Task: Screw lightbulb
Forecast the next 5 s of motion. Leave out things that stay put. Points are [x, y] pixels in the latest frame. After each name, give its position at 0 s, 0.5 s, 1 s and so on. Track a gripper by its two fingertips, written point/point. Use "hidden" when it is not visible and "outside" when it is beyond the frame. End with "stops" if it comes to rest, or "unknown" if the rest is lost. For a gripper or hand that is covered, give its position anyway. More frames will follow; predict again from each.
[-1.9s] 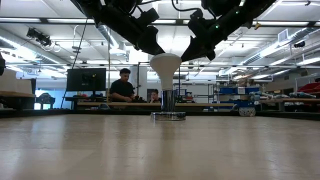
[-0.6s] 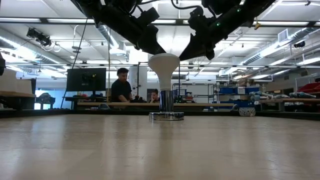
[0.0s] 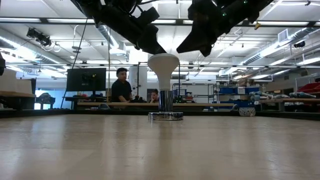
white light bulb: [164, 69] [164, 69] [165, 69] [165, 69] [165, 69] [164, 69] [162, 69] [161, 69] [160, 69] stops
chrome lamp socket base: [166, 107] [166, 107] [166, 107] [166, 107] [166, 107] [164, 107] [160, 107] [158, 107] stops
robot's right gripper: [178, 51]/[178, 51] [182, 59]/[182, 59] [181, 58]/[182, 59] [181, 59]/[182, 59] [180, 56]/[180, 57] [177, 60]/[177, 61] [177, 57]/[177, 57] [177, 56]/[178, 56] [174, 58]/[174, 59] [173, 50]/[173, 51] [173, 49]/[173, 49]

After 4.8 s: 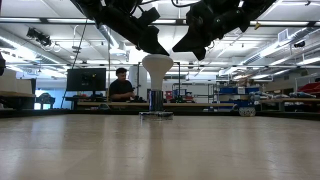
robot's left gripper: [168, 56]/[168, 56] [167, 46]/[167, 46] [157, 41]/[157, 41] [153, 43]/[153, 43] [151, 56]/[151, 56] [150, 60]/[150, 60] [144, 67]/[144, 67] [140, 69]/[140, 69] [129, 74]/[129, 74] [140, 60]/[140, 60] [140, 63]/[140, 63]
robot's right gripper: [174, 49]/[174, 50] [172, 47]/[173, 48] [171, 44]/[171, 44] [164, 54]/[164, 54] [161, 61]/[161, 61] [164, 64]/[164, 64] [168, 61]/[168, 61] [169, 55]/[169, 55] [164, 52]/[164, 52] [159, 61]/[159, 61] [161, 63]/[161, 63]

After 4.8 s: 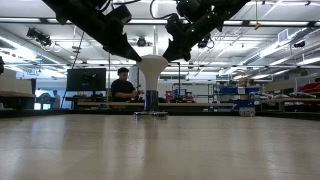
white light bulb: [152, 71] [150, 71] [149, 71] [149, 71] [149, 71] [149, 71] [147, 71] stops
robot's left gripper: [141, 61]/[141, 61] [137, 67]/[137, 67] [135, 70]/[135, 70] [123, 71]/[123, 71] [136, 61]/[136, 61] [137, 66]/[137, 66] [135, 69]/[135, 69] [126, 76]/[126, 76] [130, 61]/[130, 61] [138, 61]/[138, 61] [137, 65]/[137, 65]
robot's right gripper: [160, 62]/[160, 62] [161, 62]/[162, 63] [166, 53]/[166, 54] [161, 54]/[161, 54] [158, 60]/[158, 60] [160, 61]/[160, 61] [160, 57]/[160, 57] [160, 53]/[160, 53] [156, 52]/[156, 53] [155, 60]/[155, 61] [155, 64]/[156, 64]

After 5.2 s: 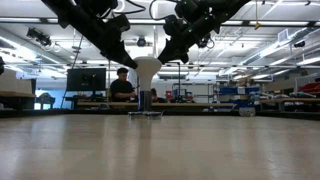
white light bulb: [146, 71] [146, 71] [148, 71] [149, 71] [160, 71] [177, 71] [180, 71] stops
chrome lamp socket base: [145, 107] [142, 106] [146, 107] [147, 107] [160, 107] [176, 107] [179, 107] stops
robot's left gripper: [136, 67]/[136, 67] [134, 70]/[134, 70] [127, 86]/[127, 86] [133, 100]/[133, 100] [143, 115]/[143, 115] [161, 117]/[161, 117] [161, 88]/[161, 88] [168, 56]/[168, 56] [171, 53]/[171, 53] [174, 50]/[174, 50] [182, 55]/[182, 55]
robot's right gripper: [156, 62]/[156, 63] [159, 58]/[159, 58] [160, 51]/[160, 51] [165, 54]/[165, 54] [181, 35]/[181, 35] [193, 26]/[193, 26] [190, 38]/[190, 38] [179, 63]/[179, 63] [178, 61]/[178, 61] [180, 63]/[180, 64] [182, 65]/[182, 65]

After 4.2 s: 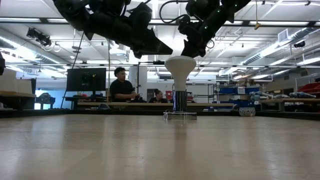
robot's left gripper: [172, 51]/[172, 51] [178, 51]/[178, 51] [181, 57]/[181, 57] [178, 62]/[178, 62] [176, 65]/[176, 65] [171, 70]/[171, 70] [170, 60]/[170, 60] [176, 54]/[176, 54] [173, 61]/[173, 61] [169, 65]/[169, 65] [168, 49]/[168, 49]
robot's right gripper: [179, 63]/[179, 63] [180, 63]/[180, 64] [183, 65]/[183, 65] [186, 67]/[186, 67] [192, 69]/[193, 69] [198, 61]/[198, 61] [192, 57]/[192, 57] [184, 63]/[184, 63] [186, 64]/[186, 64] [191, 58]/[191, 59] [188, 56]/[188, 56]

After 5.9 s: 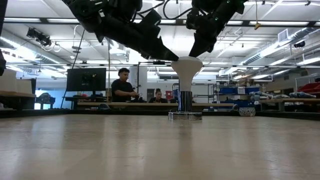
robot's left gripper: [177, 58]/[177, 58] [175, 61]/[175, 61] [172, 64]/[172, 64] [170, 64]/[170, 64] [176, 41]/[176, 41] [176, 56]/[176, 56] [176, 60]/[176, 60] [173, 63]/[173, 63] [169, 66]/[169, 66] [168, 67]/[168, 67] [163, 68]/[163, 68]
robot's right gripper: [189, 59]/[189, 59] [192, 60]/[192, 60] [193, 59]/[193, 59] [187, 55]/[187, 56] [185, 56]/[185, 56] [184, 62]/[184, 62] [185, 63]/[185, 63] [188, 65]/[188, 65] [189, 63]/[189, 63] [188, 55]/[188, 55] [202, 48]/[202, 48]

